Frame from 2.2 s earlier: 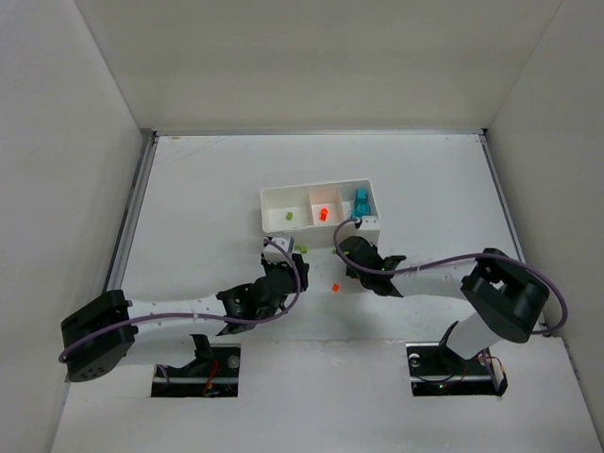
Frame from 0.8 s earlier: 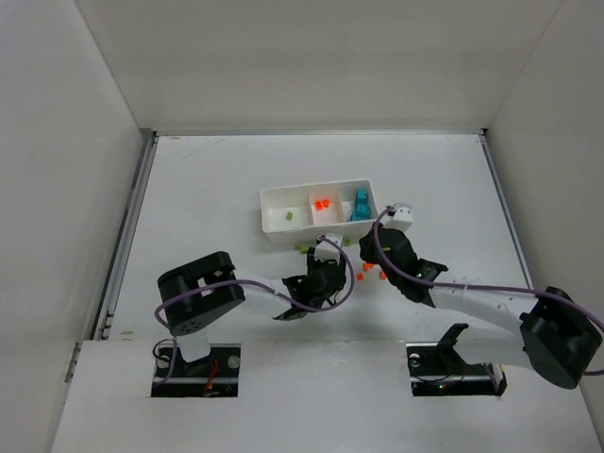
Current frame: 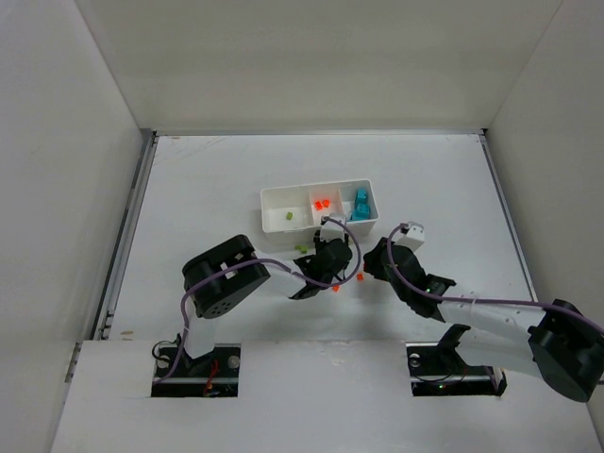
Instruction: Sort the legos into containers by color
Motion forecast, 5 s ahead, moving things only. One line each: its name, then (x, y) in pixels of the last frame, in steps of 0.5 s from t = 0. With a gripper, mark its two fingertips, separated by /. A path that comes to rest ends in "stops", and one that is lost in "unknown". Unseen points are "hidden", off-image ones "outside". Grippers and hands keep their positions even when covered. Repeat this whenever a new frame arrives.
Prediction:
orange lego: hidden hidden hidden hidden hidden (375, 278) hidden hidden hidden hidden (329, 221)
robot's left gripper: (332, 246)/(343, 247) (335, 241)/(341, 242) (291, 211)/(296, 210) (281, 212)/(290, 210) (280, 217)/(294, 216) (289, 236)/(304, 237) (286, 240)/(301, 242) (287, 242)/(300, 244) (289, 248)/(300, 250) (295, 256)/(306, 256) (297, 250)/(307, 249)
robot's right gripper: (365, 255)/(376, 258) (378, 261)/(391, 265) (379, 268)/(394, 273) (377, 269)/(388, 272) (378, 266)/(384, 268) (373, 269)/(377, 270) (372, 274)/(382, 276) (370, 273)/(374, 274) (333, 213)/(337, 213) (327, 210)/(344, 211) (342, 244)/(357, 245)

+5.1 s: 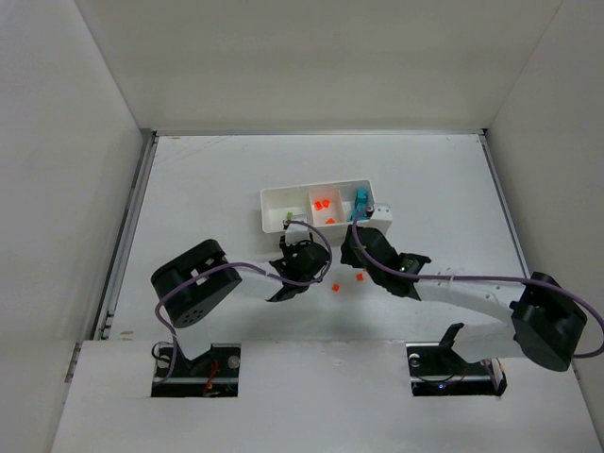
orange lego: (360, 277) hidden hidden hidden hidden hidden hidden hidden hidden (317, 218) (318, 217)
robot's left gripper: (297, 249)/(307, 248) (301, 248)/(307, 248) (303, 236)/(309, 236) (278, 215)/(284, 214) (278, 214)/(285, 212) (276, 211)/(290, 209) (282, 237)/(295, 237) (282, 255)/(294, 255) (289, 254)/(302, 255) (295, 246)/(307, 245) (295, 242)/(301, 241)
robot's right gripper: (342, 246)/(358, 247) (350, 266)/(364, 268) (350, 280)/(366, 281) (352, 280)/(366, 281) (353, 278)/(365, 279) (357, 277)/(362, 277) (358, 277)/(362, 277) (333, 239)/(337, 239) (323, 214)/(338, 214) (329, 243)/(343, 242) (334, 264)/(347, 264)

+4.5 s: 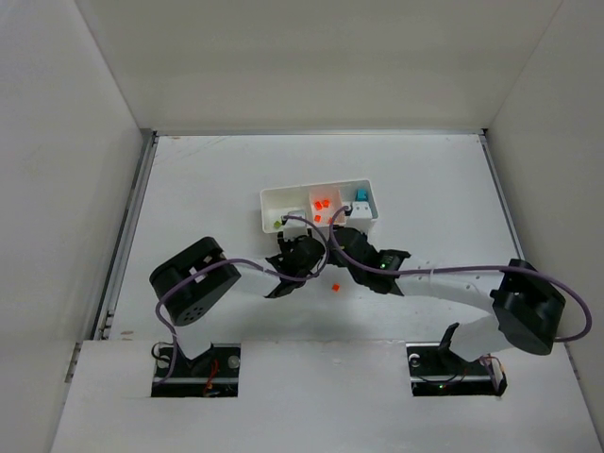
orange lego: (335, 287) (335, 287) hidden hidden hidden hidden hidden hidden hidden (319, 222) (319, 222)
robot's left gripper: (295, 245)/(306, 244) (296, 242)/(301, 241) (298, 240)/(303, 240) (279, 224)/(285, 223) (275, 218)/(281, 216) (276, 212)/(282, 211) (278, 210)/(288, 208) (286, 218)/(296, 216) (307, 255)/(318, 255) (327, 261)/(341, 262) (335, 251)/(348, 251)
robot's right gripper: (330, 245)/(344, 244) (333, 266)/(347, 266) (329, 287)/(345, 285) (331, 288)/(342, 286) (333, 284)/(342, 282) (339, 278)/(343, 277) (344, 256)/(349, 255) (343, 214)/(348, 214) (328, 206)/(336, 206) (345, 206)/(354, 207) (376, 244)/(385, 246)

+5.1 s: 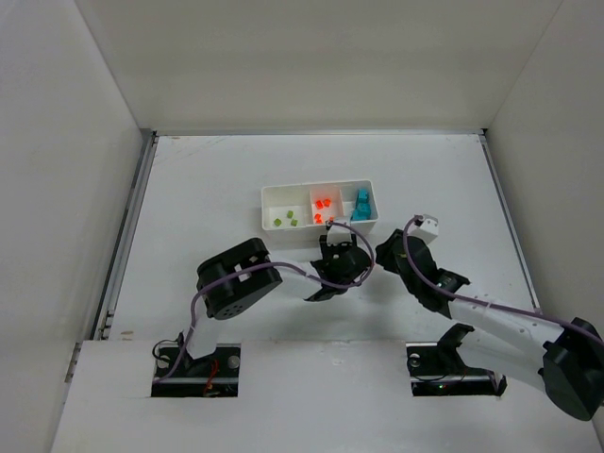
robot's left gripper: (336, 247)/(349, 247) (342, 242)/(352, 241) (344, 244)/(349, 244) (324, 239)/(329, 239) (272, 211)/(278, 210) (270, 210)/(276, 209) (267, 213)/(281, 208) (289, 252)/(303, 252) (329, 274)/(343, 278) (363, 270)/(376, 276) (364, 260)/(376, 266)
robot's right gripper: (377, 247)/(386, 250) (371, 257)/(380, 261) (365, 273)/(375, 276) (363, 270)/(372, 273) (361, 264)/(368, 265) (361, 260)/(364, 261) (358, 252)/(361, 252) (333, 205)/(338, 206) (340, 202)/(352, 203) (377, 216)/(388, 219) (383, 214)/(394, 217)

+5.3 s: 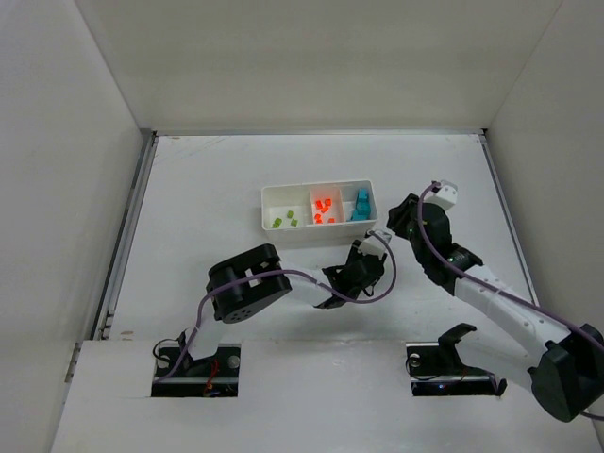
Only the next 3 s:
robot's left gripper: (363, 258)/(374, 263) (368, 260)/(373, 263) (352, 238)/(358, 240) (327, 200)/(333, 201) (311, 197)/(340, 200) (237, 214)/(273, 207) (205, 265)/(237, 249)
robot's right gripper: (391, 210)/(402, 214) (407, 209)/(417, 215) (407, 225)/(418, 231) (391, 236)/(402, 241) (392, 238)/(402, 243) (394, 252)/(398, 255) (386, 247)/(405, 256)

